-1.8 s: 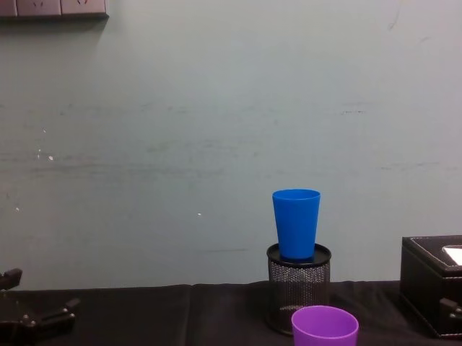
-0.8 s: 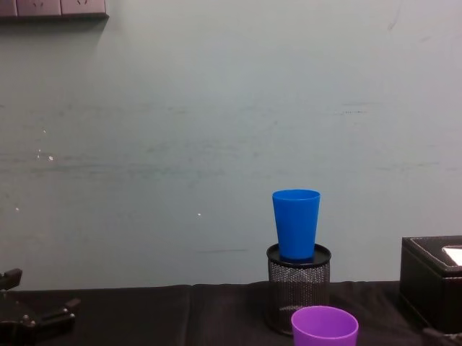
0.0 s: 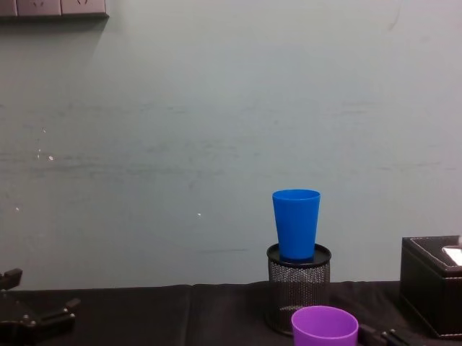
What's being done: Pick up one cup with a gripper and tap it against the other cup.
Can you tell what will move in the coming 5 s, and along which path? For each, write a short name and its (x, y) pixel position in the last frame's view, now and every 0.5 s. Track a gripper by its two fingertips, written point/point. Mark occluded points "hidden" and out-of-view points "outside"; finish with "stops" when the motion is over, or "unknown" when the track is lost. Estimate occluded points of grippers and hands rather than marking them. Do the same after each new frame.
purple plastic cup: (325, 345) (325, 344) (328, 334) (338, 293) (336, 261) stops
robot's right gripper: outside/(358, 333) outside/(342, 325) (293, 333)/(334, 314) (307, 277)/(346, 264) (304, 243)/(344, 232) stops

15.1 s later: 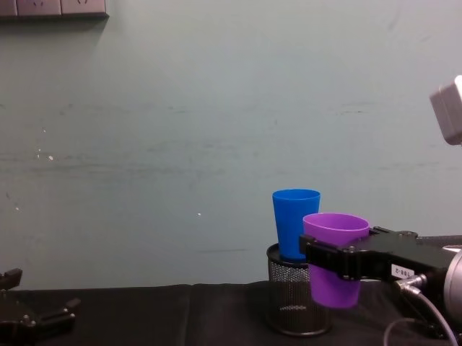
purple plastic cup: (335, 259) (335, 259) (333, 255) (324, 249) (315, 244) (312, 241) stops
robot's right gripper: (303, 243)/(343, 232) (303, 243)/(343, 232) (303, 241)/(343, 230) (295, 235)/(333, 227) (287, 229)/(323, 222) (284, 226)/(319, 219) stops

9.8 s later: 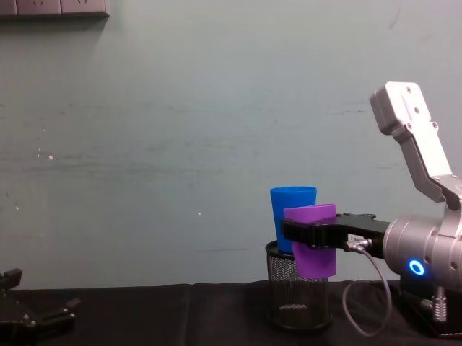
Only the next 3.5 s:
purple plastic cup: (313, 241) (313, 241) (315, 244) (319, 271) (325, 305) (330, 339) (331, 345) (331, 345)
robot's right gripper: (284, 226)/(320, 219) (284, 226)/(320, 219) (284, 226)/(320, 218) (304, 275)/(345, 261) (295, 329)/(336, 314) (304, 294)/(362, 275) (391, 270)/(455, 257) (393, 273)/(457, 259)

